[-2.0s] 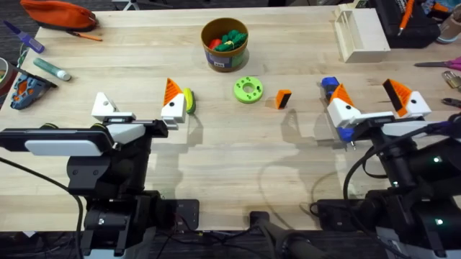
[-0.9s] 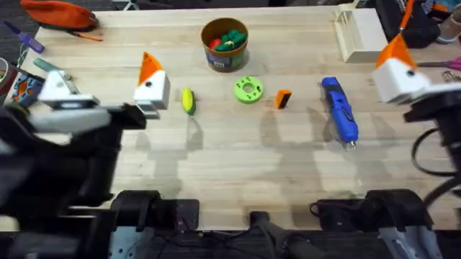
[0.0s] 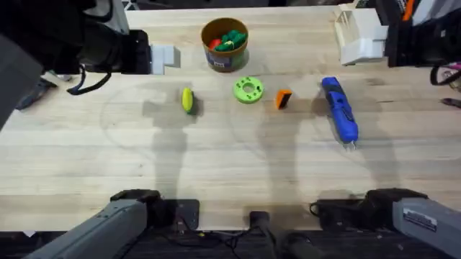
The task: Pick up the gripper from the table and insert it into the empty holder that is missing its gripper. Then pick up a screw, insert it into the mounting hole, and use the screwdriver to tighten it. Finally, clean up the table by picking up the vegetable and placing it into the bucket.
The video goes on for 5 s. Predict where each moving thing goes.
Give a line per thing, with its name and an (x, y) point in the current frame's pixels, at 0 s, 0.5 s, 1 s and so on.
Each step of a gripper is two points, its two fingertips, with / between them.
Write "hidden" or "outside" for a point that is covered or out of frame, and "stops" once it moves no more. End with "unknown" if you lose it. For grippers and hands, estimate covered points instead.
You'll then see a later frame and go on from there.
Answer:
left gripper: (109, 62)/(174, 62) (130, 73)/(186, 74) (154, 92)/(200, 94) (165, 94)/(195, 98) (175, 96)/(191, 101) (166, 73)/(187, 81) (150, 55)/(178, 60) (137, 53)/(190, 58) (135, 44)/(198, 53) (137, 30)/(200, 45) (135, 10)/(202, 20)

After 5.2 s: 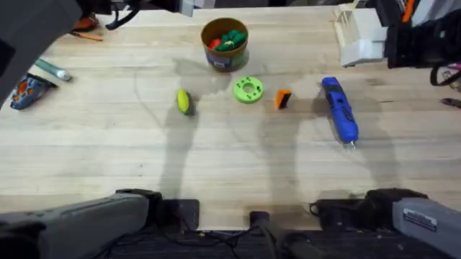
left gripper: (133, 0)/(204, 6) outside (103, 0)/(205, 20) (115, 41)/(203, 58) (127, 69)/(204, 83) (145, 79)/(212, 95) (171, 91)/(228, 118) (190, 100)/(238, 146) (197, 103)/(242, 156) (193, 101)/(240, 149) (192, 101)/(239, 146)

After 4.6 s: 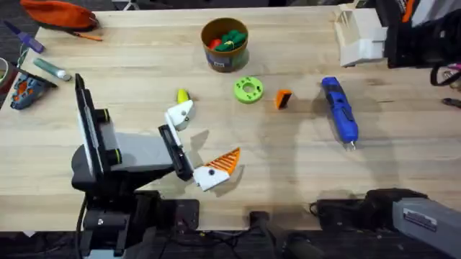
right gripper: (348, 59)/(416, 59) (348, 59)/(416, 59) (348, 59)/(416, 59) (348, 59)/(416, 59) (348, 59)/(416, 59) (348, 59)/(416, 59) (313, 72)/(369, 69) (277, 84)/(321, 78) (273, 88)/(314, 82) (271, 95)/(307, 89) (274, 99)/(300, 95)

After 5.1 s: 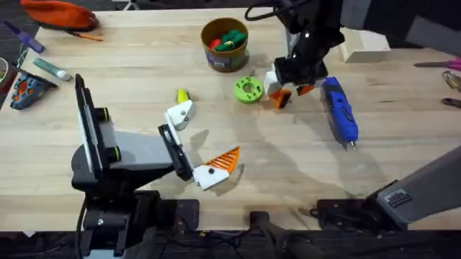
orange gripper finger with black pad: (283, 99) (282, 99) (281, 99) (275, 92) (268, 85) (256, 78) (245, 85) (241, 92) (239, 91) stops
right gripper: (275, 99)/(299, 96) (277, 100)/(292, 98) (279, 100)/(287, 99) (272, 94)/(280, 95) (265, 87)/(273, 91) (257, 81)/(263, 86) (252, 86)/(257, 93) (250, 92)/(255, 98) (248, 91)/(252, 98) (246, 90)/(250, 98) (243, 88)/(248, 99)

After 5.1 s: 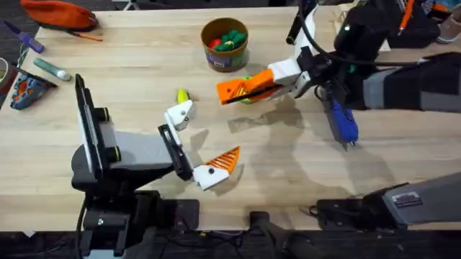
orange gripper finger with black pad: (235, 91) (227, 98) (220, 105) (215, 111) (212, 113) (210, 112) stops
right gripper: (243, 88)/(248, 99) (235, 95)/(240, 105) (228, 102)/(233, 111) (223, 107)/(228, 116) (220, 109)/(225, 117) (218, 108)/(224, 116) stops

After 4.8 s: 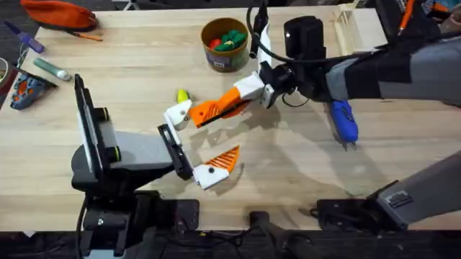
orange gripper finger with black pad: (207, 113) (207, 113) (203, 111) (202, 111) (201, 109) (198, 109) (195, 110) (190, 112) stops
right gripper: (215, 109)/(221, 117) (215, 109)/(221, 118) (211, 106)/(217, 116) (210, 106)/(216, 115) (208, 104)/(214, 113) (205, 103)/(210, 112) (201, 104)/(207, 112) (196, 105)/(203, 114) stops

